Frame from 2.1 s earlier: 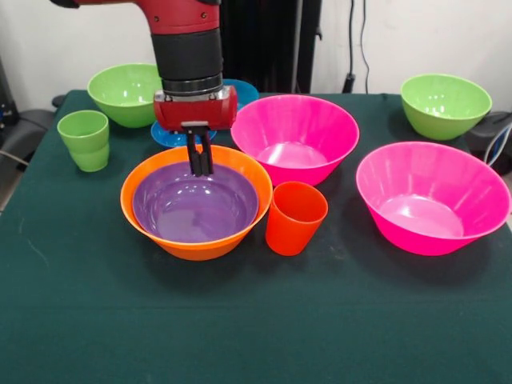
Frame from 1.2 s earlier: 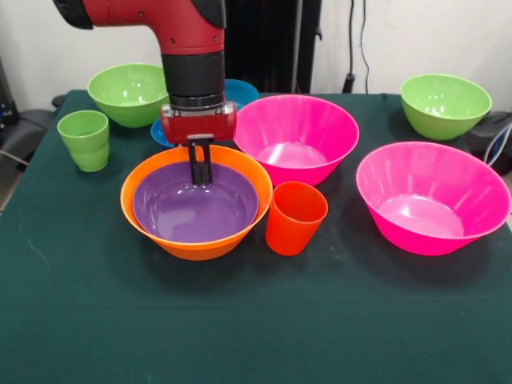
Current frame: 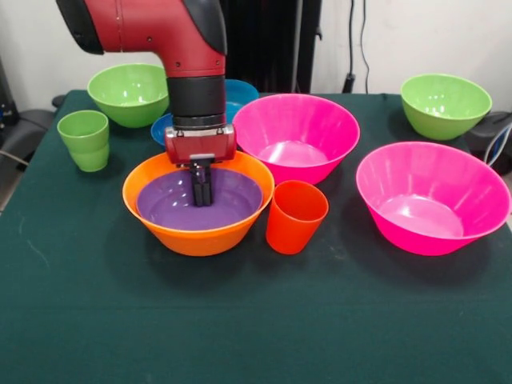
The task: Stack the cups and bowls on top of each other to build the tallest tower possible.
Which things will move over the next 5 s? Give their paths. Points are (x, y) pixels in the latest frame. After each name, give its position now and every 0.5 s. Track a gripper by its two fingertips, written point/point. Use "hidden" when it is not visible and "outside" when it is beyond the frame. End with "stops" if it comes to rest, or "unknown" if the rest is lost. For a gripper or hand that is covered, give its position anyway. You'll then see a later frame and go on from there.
gripper: (205, 203)/(205, 203) (204, 204)/(204, 204) (190, 174)/(190, 174) (172, 109)/(172, 109) (181, 87)/(181, 87) (232, 78)/(232, 78) (317, 66)/(317, 66) (360, 57)/(360, 57) (370, 59)/(370, 59) (368, 66)/(368, 66) (364, 71)/(364, 71)

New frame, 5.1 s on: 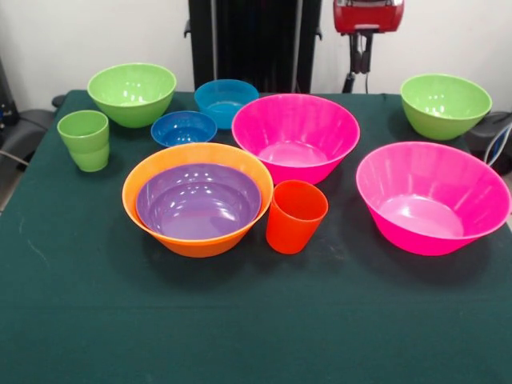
gripper: (363, 72)/(363, 72) (353, 75)/(353, 75) (346, 85)/(346, 85) (340, 91)/(340, 91) (346, 95)/(327, 93) (349, 95)/(326, 94) (355, 107)/(332, 107) (362, 113)/(339, 113) (363, 115)/(340, 115) (364, 113)/(340, 113) (360, 93)/(335, 92)

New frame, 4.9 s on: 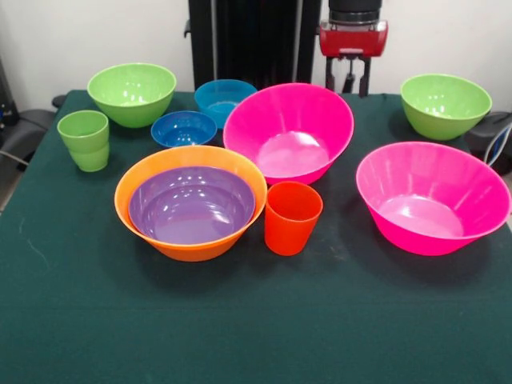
pink bowl: (289, 134) (285, 132) (285, 132) (286, 132) (292, 135) (299, 138) stops
gripper: (360, 93)/(335, 92) (360, 85)/(334, 84) (361, 87)/(335, 85) (361, 86)/(335, 84) (369, 73)/(342, 71) (386, 71)/(358, 70) (387, 79)/(360, 78) (378, 92)/(352, 90) (372, 103)/(346, 101) (365, 121)/(340, 118) (362, 132)/(338, 130)

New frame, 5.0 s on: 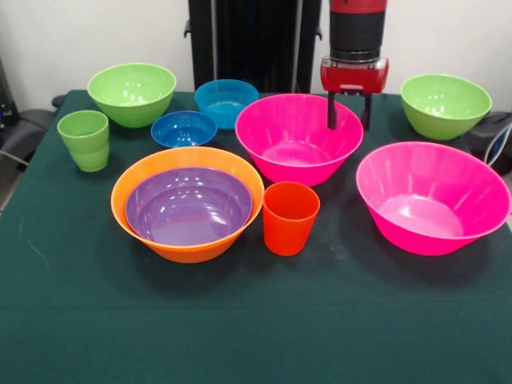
pink bowl: (299, 138) (303, 132) (297, 130) (293, 129) (287, 99) (263, 63) (217, 45) (168, 45) (148, 65) (160, 111) (181, 164)
orange cup: (290, 218) (290, 218) (290, 218) (290, 218) (290, 218) (290, 218) (290, 218) (290, 218) (290, 218) (290, 218) (305, 215)
gripper: (363, 130)/(338, 128) (362, 138)/(338, 136) (350, 137)/(341, 137) (350, 126)/(348, 126) (348, 84)/(348, 84) (320, 47)/(320, 47) (267, 25)/(267, 25) (214, 21)/(214, 21) (193, 48)/(193, 48) (208, 92)/(208, 92) (254, 167)/(254, 167)

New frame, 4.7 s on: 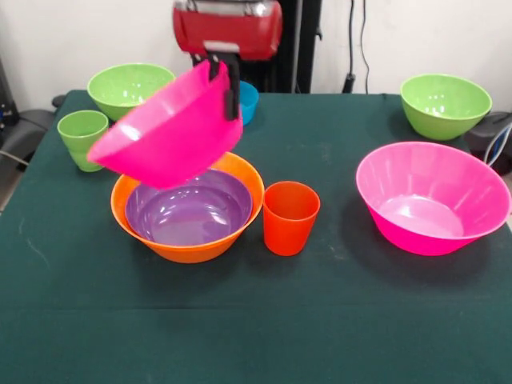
pink bowl: (170, 130) (189, 186) (191, 198) (188, 196) stops
orange cup: (290, 218) (315, 214) (313, 218) (297, 226) (297, 223) (303, 221) (307, 222) stops
gripper: (217, 105)/(217, 105) (259, 171)/(251, 171) (255, 192)/(219, 188) (209, 184)/(174, 179) (189, 167)/(153, 161) (197, 164)/(161, 158) (221, 158)/(185, 153) (240, 123)/(205, 119) (256, 94)/(222, 90) (303, 78)/(271, 76) (346, 70)/(315, 70)

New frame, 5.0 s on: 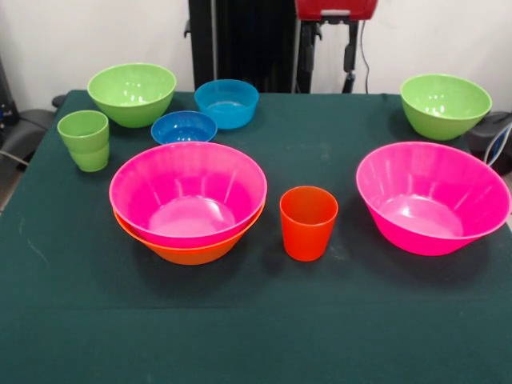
gripper: (347, 69)/(317, 69) (356, 76)/(327, 76) (371, 87)/(342, 86) (397, 83)/(369, 82) (406, 68)/(377, 67) (409, 65)/(381, 63) (415, 81)/(388, 80) (418, 93)/(392, 92) (416, 101)/(391, 100) (413, 108)/(388, 107) (413, 111)/(389, 110)

